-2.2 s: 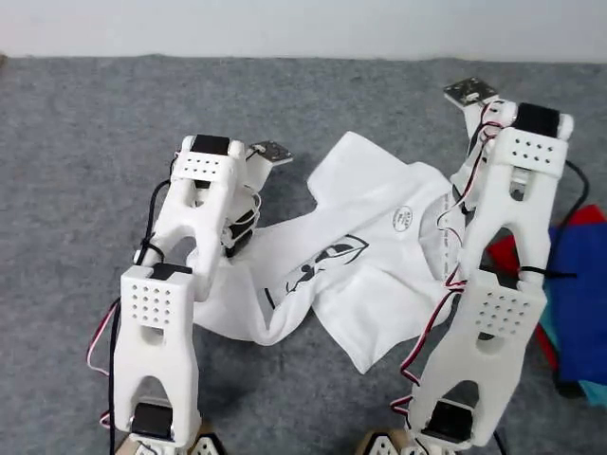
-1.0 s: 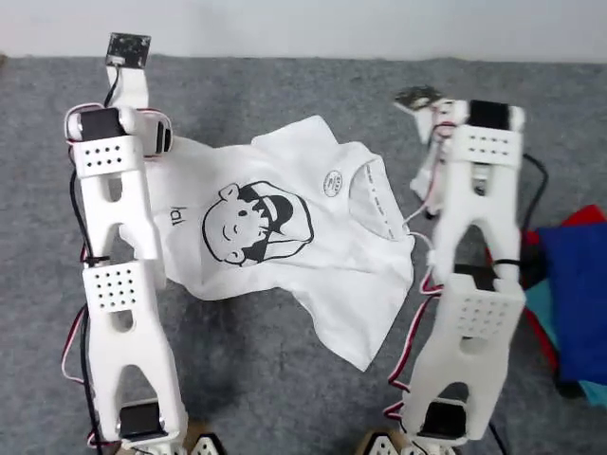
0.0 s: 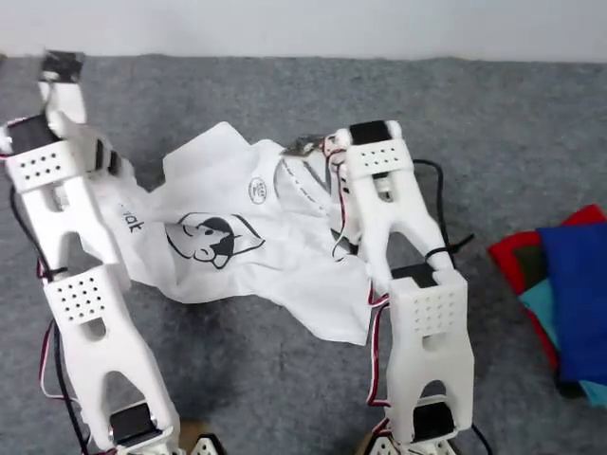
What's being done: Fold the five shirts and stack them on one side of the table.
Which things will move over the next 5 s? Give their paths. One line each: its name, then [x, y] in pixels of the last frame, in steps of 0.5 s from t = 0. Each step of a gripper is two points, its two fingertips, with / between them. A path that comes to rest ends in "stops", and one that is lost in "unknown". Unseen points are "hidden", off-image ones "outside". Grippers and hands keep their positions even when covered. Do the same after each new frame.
white printed T-shirt: [240, 229] [246, 227] [243, 227] [283, 223] [323, 218] [341, 216] [341, 216] [342, 216] [345, 213] [340, 216] [312, 235]
left gripper: [107, 178]/[115, 176] [142, 156]/[169, 149] [111, 165]/[138, 156] [107, 172]/[136, 164] [102, 180]/[133, 172] [165, 221]/[209, 222] [207, 240]/[259, 235] [227, 249]/[273, 242] [229, 240]/[253, 236] [213, 250]/[221, 251] [169, 295]/[194, 297]
right gripper: [363, 254]/[342, 248] [350, 239]/[332, 235] [348, 230]/[340, 230] [399, 230]/[392, 229] [450, 229]/[443, 227] [483, 214]/[475, 210] [478, 226]/[471, 223] [472, 233]/[465, 231] [467, 233]/[461, 230] [465, 232]/[458, 229] [468, 228]/[462, 225]

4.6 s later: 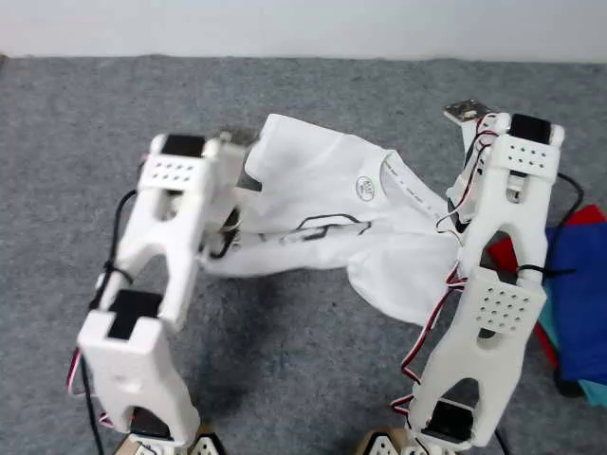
white printed T-shirt: [338, 218] [308, 237] [283, 254] [283, 254] [283, 254] [286, 253] [313, 245] [320, 243] stops
left gripper: [209, 256]/[216, 258] [163, 301]/[190, 303] [116, 339]/[160, 340] [60, 337]/[103, 331] [45, 327]/[85, 319] [44, 326]/[82, 319] [46, 329]/[86, 323] [57, 332]/[98, 328] [59, 334]/[100, 329] [68, 327]/[109, 325] [74, 333]/[115, 331]
right gripper: [465, 232]/[458, 229] [469, 227]/[462, 224] [463, 221]/[456, 218] [398, 206]/[389, 202] [381, 198]/[369, 183] [385, 198]/[378, 195] [431, 200]/[425, 196] [443, 191]/[433, 175] [448, 207]/[438, 196] [428, 307]/[414, 302] [413, 345]/[396, 338]

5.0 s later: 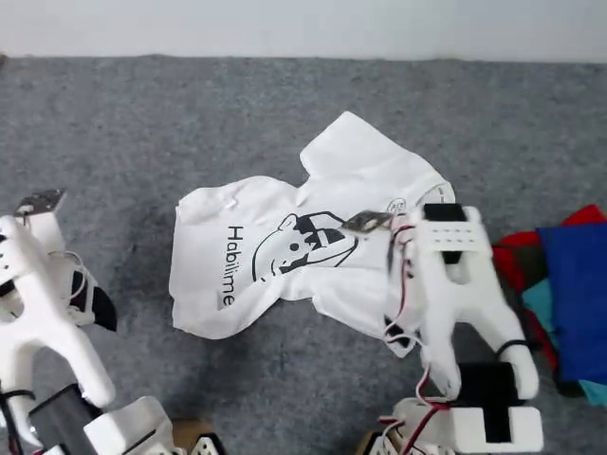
white printed T-shirt: [321, 243] [321, 243] [322, 245] [324, 254] [327, 261] stops
left gripper: [74, 334]/[116, 332] [79, 341]/[121, 340] [80, 342]/[122, 341] [80, 344]/[121, 343] [79, 346]/[120, 346] [73, 300]/[113, 297] [155, 215]/[193, 217] [196, 196]/[227, 199] [196, 186]/[214, 187] [187, 183]/[204, 183] [184, 205]/[215, 207]
right gripper: [412, 347]/[395, 340] [390, 356]/[379, 352] [394, 344]/[385, 340] [433, 367]/[425, 363] [451, 379]/[442, 375] [471, 352]/[461, 344] stops

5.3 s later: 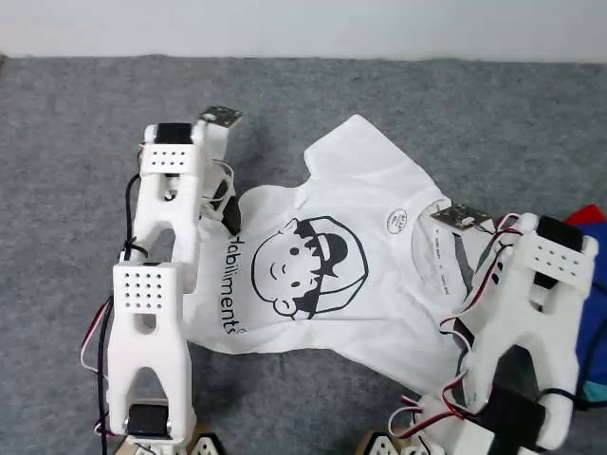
white printed T-shirt: [328, 263] [324, 253] [295, 237] [294, 237] [294, 237] [299, 238] [322, 246] [331, 249] [331, 249] [329, 252] [316, 259]
left gripper: [199, 231]/[237, 236] [218, 184]/[225, 185] [192, 170]/[199, 170] [147, 156]/[170, 150] [93, 192]/[123, 187] [118, 271]/[156, 276] [117, 279]/[156, 285] [145, 302]/[178, 315] [177, 311]/[201, 324] [191, 324]/[204, 332] [164, 342]/[173, 346]
right gripper: [471, 349]/[461, 339] [471, 349]/[461, 339] [469, 347]/[458, 337] [434, 329]/[423, 322] [402, 314]/[392, 307] [423, 310]/[415, 306] [463, 313]/[456, 310] [473, 309]/[466, 305] stops

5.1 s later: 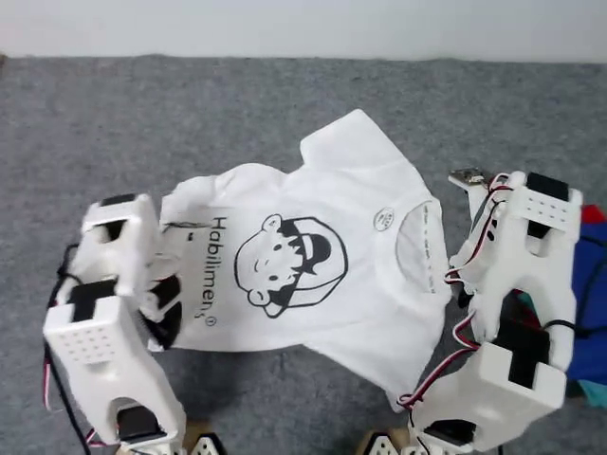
white printed T-shirt: [313, 261] [296, 267] [283, 272] [283, 272] [283, 272] [283, 272] [283, 272] [283, 272] [283, 272] [278, 268] [271, 263]
left gripper: [158, 346]/[167, 349] [137, 361]/[150, 364] [110, 349]/[144, 351] [107, 255]/[168, 256] [145, 209]/[205, 209] [144, 198]/[163, 196] [155, 227]/[195, 230] [159, 223]/[191, 228] [162, 214]/[175, 216] [149, 194]/[156, 195] [122, 171]/[133, 170]
right gripper: [470, 308]/[463, 305] [470, 308]/[462, 305] [466, 308]/[457, 306] [457, 310]/[449, 307] [457, 310]/[449, 307] [457, 310]/[449, 307] [457, 310]/[449, 307] [457, 310]/[449, 307] [457, 310]/[449, 307] [457, 312]/[448, 309] [442, 319]/[433, 315]

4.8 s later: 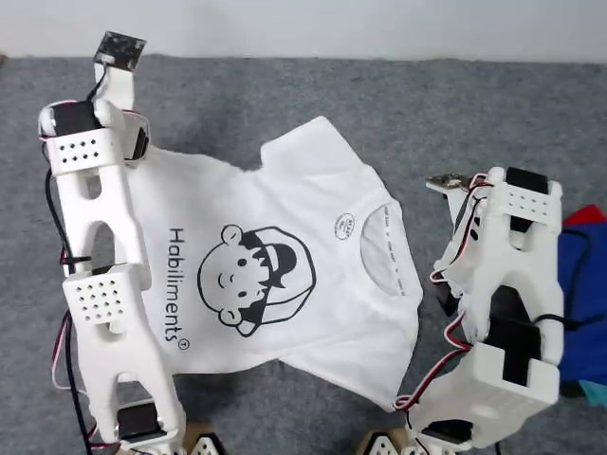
white printed T-shirt: [271, 263] [271, 264] [270, 265] [270, 265] [270, 265] [270, 265] [270, 265] [269, 262] [265, 249] [265, 238] [265, 229]
left gripper: [127, 166]/[134, 165] [114, 178]/[132, 178] [103, 199]/[131, 199] [97, 246]/[131, 247] [76, 263]/[108, 260] [52, 280]/[83, 275] [50, 283]/[81, 279] [49, 286]/[80, 281] [56, 283]/[88, 278] [92, 270]/[125, 269] [121, 260]/[156, 261]
right gripper: [456, 315]/[448, 313] [421, 324]/[411, 319] [389, 342]/[375, 332] [368, 387]/[350, 370] [362, 402]/[343, 395] [358, 414]/[339, 414] [353, 401]/[340, 399] [351, 379]/[342, 376] [354, 320]/[346, 317] [362, 257]/[354, 253] [368, 206]/[360, 202]

